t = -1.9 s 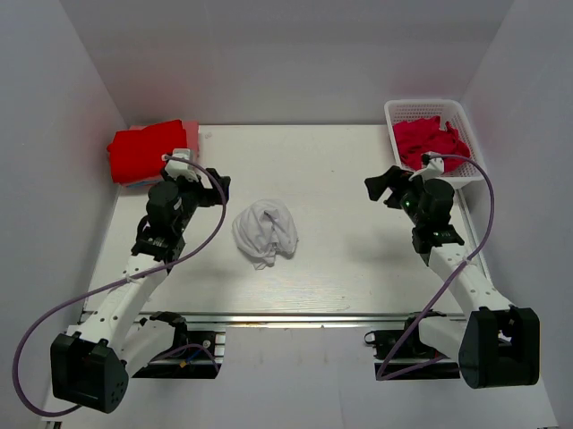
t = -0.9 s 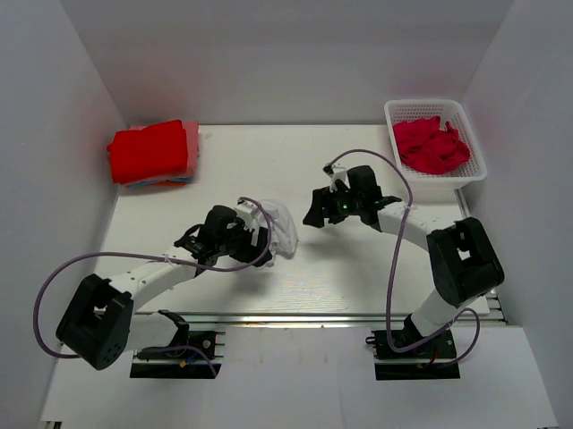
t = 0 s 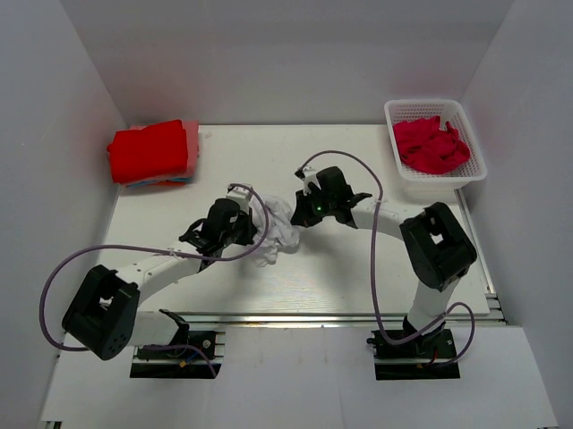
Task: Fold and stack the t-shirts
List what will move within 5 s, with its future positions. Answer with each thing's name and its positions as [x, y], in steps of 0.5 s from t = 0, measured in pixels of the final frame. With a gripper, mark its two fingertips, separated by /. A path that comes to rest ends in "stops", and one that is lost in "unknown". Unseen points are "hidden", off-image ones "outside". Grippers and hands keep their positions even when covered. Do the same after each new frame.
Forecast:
white t-shirt: [269, 229] [271, 199] [278, 149] [288, 174] [289, 189] [292, 177] [292, 176] [292, 176] [293, 177] [307, 182] [310, 184]
robot's left gripper: [255, 229]/[255, 229] [231, 166]/[231, 166] [209, 121]/[209, 121] [227, 130]/[227, 130] [248, 160]/[248, 160] [226, 155]/[250, 156] [202, 196]/[228, 191] [204, 212]/[229, 207] [204, 209]/[230, 204] [205, 208]/[230, 204] [230, 209]/[245, 208]
robot's right gripper: [291, 221]/[291, 221] [312, 162]/[312, 162] [351, 104]/[351, 104] [355, 115]/[355, 115] [339, 150]/[339, 150] [336, 147]/[360, 145] [334, 183]/[357, 183] [322, 202]/[339, 201] [340, 202]/[340, 202] [372, 194]/[372, 194] [377, 202]/[377, 202]

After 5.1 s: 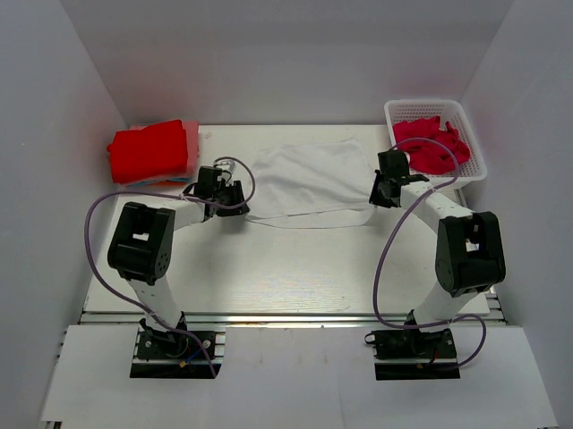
white t-shirt: [310, 184] [312, 185] [311, 187] [312, 175] [296, 131] [305, 125] [301, 163] [291, 213] [290, 225] [293, 205] [292, 197]
robot's left gripper: [237, 210]/[248, 209] [256, 210]/[260, 210] [251, 211]/[251, 211] [224, 161]/[224, 161] [191, 61]/[191, 61] [135, 51]/[135, 51] [99, 87]/[99, 87] [128, 128]/[128, 128] [199, 134]/[199, 134] [218, 126]/[218, 126] [225, 123]/[233, 121]
robot's right gripper: [376, 202]/[376, 202] [376, 202]/[376, 202] [381, 199]/[381, 199] [409, 153]/[409, 153] [444, 70]/[444, 70] [490, 42]/[490, 42] [510, 78]/[510, 78] [467, 121]/[467, 121] [395, 133]/[395, 133] [369, 127]/[369, 127] [359, 119]/[361, 120]

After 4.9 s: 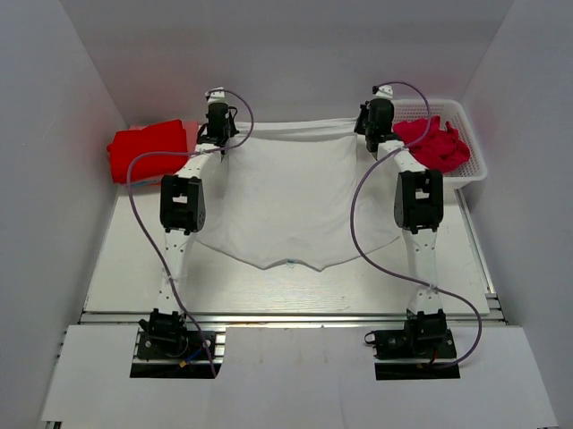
white t-shirt: [292, 197] [292, 196] [292, 196] [296, 204] [295, 209] [285, 204] [278, 199] [278, 202] [270, 239] stops
robot's left gripper: [227, 124]/[228, 124] [221, 125]/[242, 119] [230, 149]/[252, 144] [230, 205]/[252, 199] [245, 168]/[265, 162] [265, 150]/[283, 149] [239, 145]/[262, 144] [225, 203]/[248, 198] [202, 238]/[227, 230] [213, 197]/[238, 190] [213, 205]/[237, 199]
robot's right gripper: [361, 121]/[361, 121] [348, 122]/[370, 123] [332, 134]/[355, 133] [335, 198]/[358, 201] [313, 287]/[331, 280] [276, 276]/[286, 259] [300, 216]/[323, 208] [315, 209]/[338, 206] [311, 256]/[333, 249] [326, 213]/[351, 208] [344, 209]/[369, 206]

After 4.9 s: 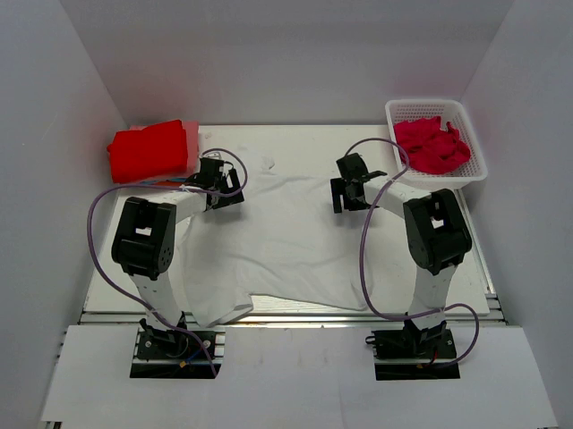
white t-shirt: [269, 240] [272, 239] [272, 239] [272, 239] [272, 239] [273, 240] [273, 240] [274, 236] [277, 220] [281, 202] [284, 191]
robot's left gripper: [214, 205]/[238, 199] [207, 206]/[231, 199] [204, 207]/[228, 201] [204, 206]/[229, 201] [205, 204]/[230, 198] [205, 205]/[229, 198] [213, 201]/[237, 195] [218, 183]/[242, 179] [232, 153]/[254, 149] [234, 142]/[257, 141] [206, 208]/[232, 200]
robot's right gripper: [343, 210]/[368, 207] [364, 209]/[390, 210] [393, 210]/[419, 215] [353, 211]/[378, 211] [346, 258]/[372, 255] [376, 275]/[405, 280] [343, 222]/[370, 224] [341, 192]/[364, 197] [342, 153]/[363, 158] [340, 150]/[362, 148] [347, 163]/[373, 168]

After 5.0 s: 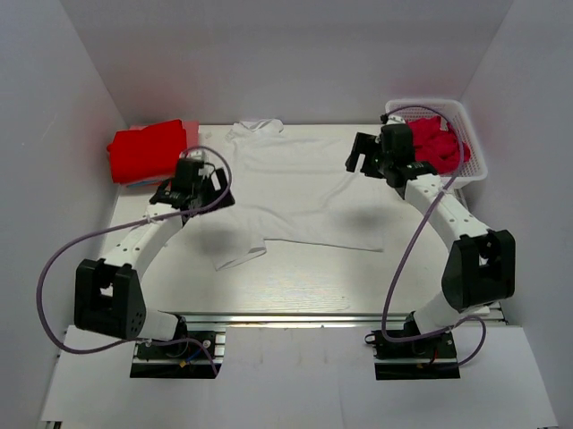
white t-shirt: [284, 191] [284, 191] [284, 191] [283, 193] [283, 195] [281, 203] [284, 198] [286, 189] [285, 183] stops
robot's left gripper: [206, 208]/[232, 200] [201, 271]/[224, 259] [220, 262]/[222, 261] [222, 265]/[222, 265] [221, 269]/[221, 269] [219, 280]/[219, 280] [236, 233]/[236, 233] [227, 193]/[227, 193] [223, 175]/[223, 175] [212, 173]/[225, 168] [211, 177]/[234, 167]
robot's right gripper: [347, 163]/[373, 168] [367, 206]/[393, 216] [371, 213]/[397, 223] [375, 242]/[398, 251] [377, 246]/[389, 251] [379, 255]/[379, 255] [373, 227]/[373, 227] [375, 201]/[375, 201] [376, 187]/[376, 187] [370, 180]/[377, 182] [345, 181]/[368, 188]

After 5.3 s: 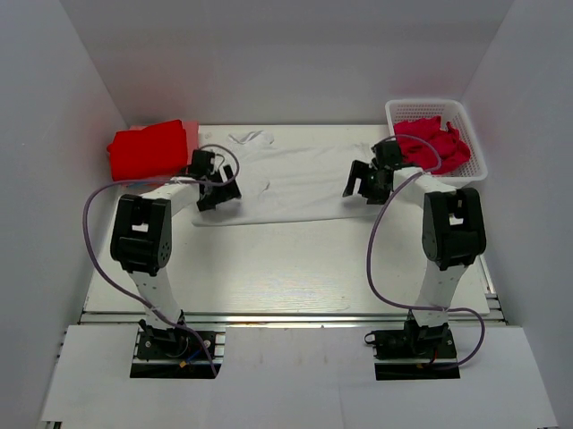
white t-shirt: [285, 181] [282, 200] [279, 223] [278, 228] [278, 228] [278, 228] [278, 227] [278, 227] [280, 230] [284, 239] [288, 246]
robot's left gripper: [216, 205]/[239, 196] [206, 255]/[230, 243] [200, 219]/[225, 211] [213, 176]/[237, 178] [214, 163]/[236, 167] [219, 159]/[235, 162] [232, 162]/[232, 162] [231, 165]/[231, 165] [222, 172]/[222, 172] [213, 205]/[213, 205] [214, 244]/[214, 244]
robot's right gripper: [344, 195]/[367, 202] [347, 241]/[370, 246] [344, 220]/[368, 222] [336, 186]/[360, 189] [337, 183]/[360, 187] [339, 177]/[362, 181] [347, 170]/[371, 175] [366, 180]/[367, 180] [372, 183]/[372, 183] [377, 193]/[377, 193] [375, 203]/[375, 203]

